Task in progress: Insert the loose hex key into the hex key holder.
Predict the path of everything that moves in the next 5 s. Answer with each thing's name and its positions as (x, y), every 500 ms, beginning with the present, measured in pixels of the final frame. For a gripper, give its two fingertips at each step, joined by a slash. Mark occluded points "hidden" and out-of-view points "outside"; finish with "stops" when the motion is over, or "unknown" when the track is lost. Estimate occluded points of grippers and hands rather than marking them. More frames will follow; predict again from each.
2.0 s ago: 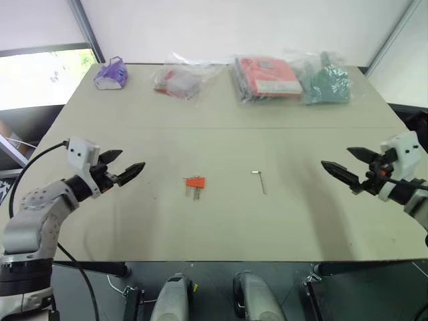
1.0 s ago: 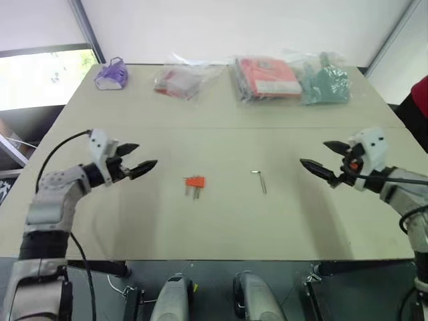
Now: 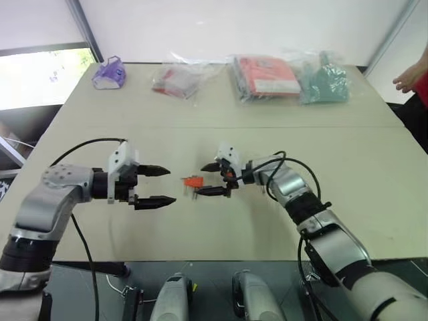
orange hex key holder: (193, 184) (191, 184) (190, 183) (190, 183) (189, 183) (188, 183) (187, 183) (187, 183) (187, 177) (190, 158) (195, 134)
left gripper: (171, 173)/(177, 199) (169, 172)/(177, 198) (166, 171)/(175, 197) (167, 171)/(174, 196) (167, 172)/(174, 198) (166, 174)/(174, 199) (167, 172)/(175, 197) (168, 169)/(177, 193) (167, 166)/(176, 189) (171, 154)/(180, 174) (182, 132)/(192, 149)
right gripper: (200, 169)/(194, 192) (198, 169)/(193, 193) (192, 173)/(191, 183) (200, 167)/(196, 182) (204, 169)/(199, 185) (204, 173)/(199, 188) (200, 177)/(195, 193) (194, 179)/(189, 192) (195, 172)/(191, 182) (199, 151)/(196, 163) (203, 125)/(203, 139)

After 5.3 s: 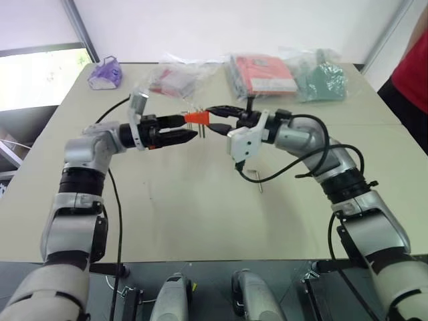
orange hex key holder: (197, 120) (196, 123) (196, 125) (192, 131) (185, 143) (199, 151) (207, 155) (201, 161) (198, 152) (207, 133) (215, 121)
silver hex key: (258, 180) (258, 180) (258, 180) (258, 180) (258, 180) (258, 180) hidden (245, 179) (236, 121) (223, 85) (218, 88)
left gripper: (189, 119)/(199, 133) (193, 117)/(202, 132) (197, 121)/(203, 129) (195, 130)/(199, 133) (189, 143)/(192, 146) (202, 152)/(206, 155) (211, 157)/(215, 159) (204, 163)/(208, 165) (201, 153)/(205, 156) (210, 133)/(214, 137) (217, 121)/(221, 124)
right gripper: (205, 110)/(207, 125) (203, 114)/(205, 129) (203, 115)/(204, 131) (212, 120)/(212, 144) (234, 137)/(226, 167) (252, 156)/(241, 178) (250, 162)/(246, 180) (244, 170)/(242, 180) (235, 115)/(232, 119) (223, 78)/(220, 81) (218, 80)/(215, 83)

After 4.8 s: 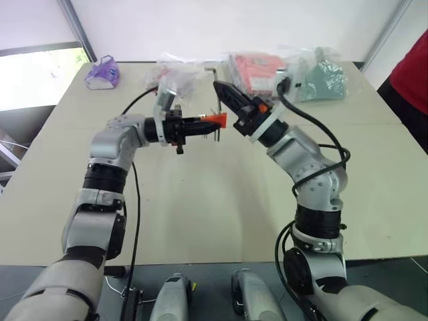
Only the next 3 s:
orange hex key holder: (215, 122) (215, 120) (215, 119) (215, 118) (214, 117) (209, 120) (197, 136)
silver hex key: (216, 88) (221, 87) (222, 86) (223, 90) (223, 101) (217, 116) (203, 138)
left gripper: (217, 122)/(221, 126) (217, 120)/(221, 122) (218, 119)/(222, 121) (218, 117)/(222, 120) (217, 117)/(221, 120) (213, 120)/(217, 123) (200, 136)/(204, 139)
right gripper: (216, 81)/(213, 84) (220, 80)/(217, 82) (222, 80)/(219, 82) (224, 83)/(221, 86) (223, 91)/(220, 94) (223, 97)/(216, 103) (236, 101)/(218, 120)

